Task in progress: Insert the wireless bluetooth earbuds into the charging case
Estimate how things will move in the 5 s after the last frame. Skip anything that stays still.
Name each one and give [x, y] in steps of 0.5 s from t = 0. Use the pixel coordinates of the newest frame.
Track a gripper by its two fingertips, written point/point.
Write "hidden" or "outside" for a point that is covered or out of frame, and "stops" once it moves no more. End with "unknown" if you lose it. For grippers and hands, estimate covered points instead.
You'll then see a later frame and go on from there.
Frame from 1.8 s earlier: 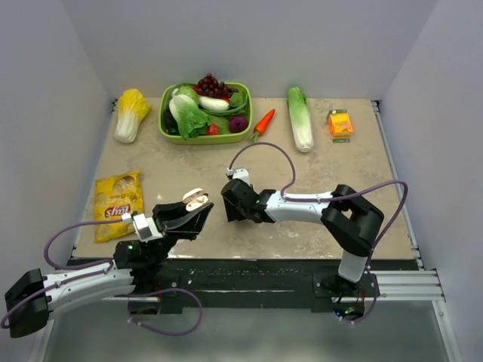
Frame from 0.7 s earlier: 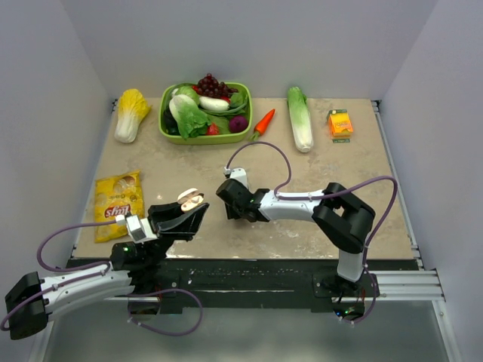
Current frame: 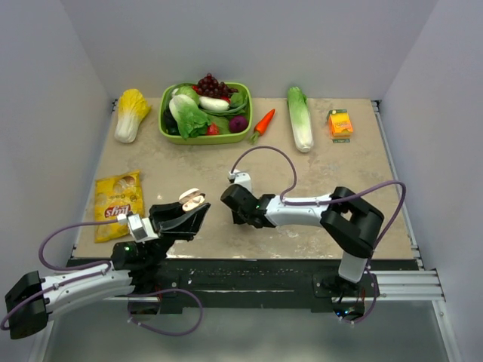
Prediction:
beige charging case: [192, 200] [211, 200] [233, 199] [242, 187] [245, 181] [245, 174] [244, 167] [244, 165] [242, 164] stops
small wireless earbud: hidden hidden hidden [258, 176] [249, 170] [246, 166] [245, 161] [244, 159] stops
robot's left gripper: [205, 195]/[209, 202] [218, 195]/[223, 202] [241, 197]/[246, 204] [250, 184]/[255, 191] [255, 176]/[259, 183] [257, 169]/[262, 176] [256, 163]/[260, 170] [256, 161]/[261, 169] [255, 161]/[260, 168] [251, 157]/[256, 165] [255, 157]/[261, 164]
robot's right gripper: [236, 214]/[239, 213] [254, 182]/[258, 181] [274, 167]/[279, 166] [254, 177]/[257, 174] [246, 169]/[249, 166] [244, 165]/[248, 161] [241, 161]/[245, 157] [241, 160]/[245, 156] [242, 160]/[246, 155] [244, 157]/[248, 153] [240, 161]/[244, 156]

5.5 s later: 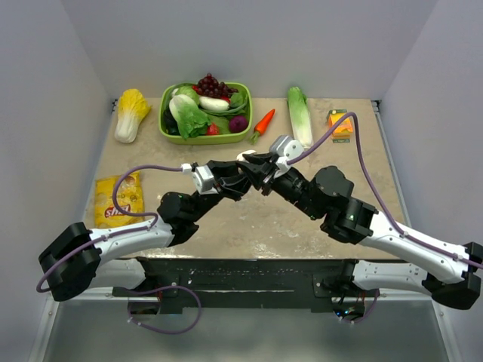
small wireless earbud: [241, 158] [240, 157] [240, 157] [239, 156] [241, 159] hidden [251, 161] hidden hidden hidden hidden
robot's right gripper: [237, 160]/[241, 155] [237, 159]/[241, 154] [237, 159]/[241, 155] [235, 158]/[239, 154] [234, 160]/[241, 153] [236, 161]/[246, 151] [237, 162]/[263, 143] [236, 159]/[263, 143] [238, 159]/[266, 144] [247, 157]/[275, 143] [235, 159]/[263, 143]

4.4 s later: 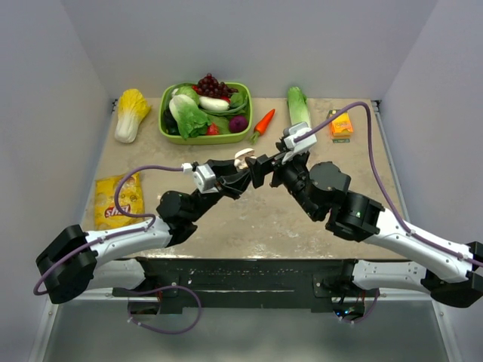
robot's right gripper: [247, 157]/[275, 143] [239, 159]/[267, 143] [231, 160]/[259, 145] [240, 160]/[268, 145] [245, 160]/[273, 146] [247, 161]/[275, 145] [235, 167]/[262, 149] [239, 164]/[266, 148] [241, 164]/[269, 148] [245, 162]/[274, 147] [266, 154]/[284, 145]

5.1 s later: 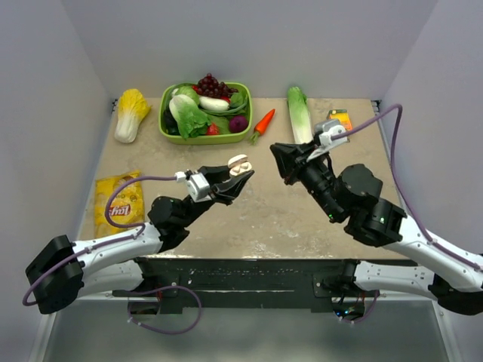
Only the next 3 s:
beige charging case: [240, 165] [243, 180] [244, 186] [240, 195] [233, 198] hidden hidden
small wireless earbud: [245, 166] [248, 179] hidden hidden hidden hidden hidden
robot's left gripper: [247, 162]/[253, 170] [254, 180]/[258, 189] [254, 181]/[258, 189] [252, 176]/[257, 182] [230, 197]/[235, 197] [232, 194]/[238, 192] [213, 198]/[231, 193]
robot's right gripper: [270, 145]/[273, 143] [245, 160]/[245, 160] [241, 168]/[241, 168] [271, 168]/[278, 165] [269, 178]/[282, 174] [266, 182]/[280, 177] [267, 182]/[283, 176]

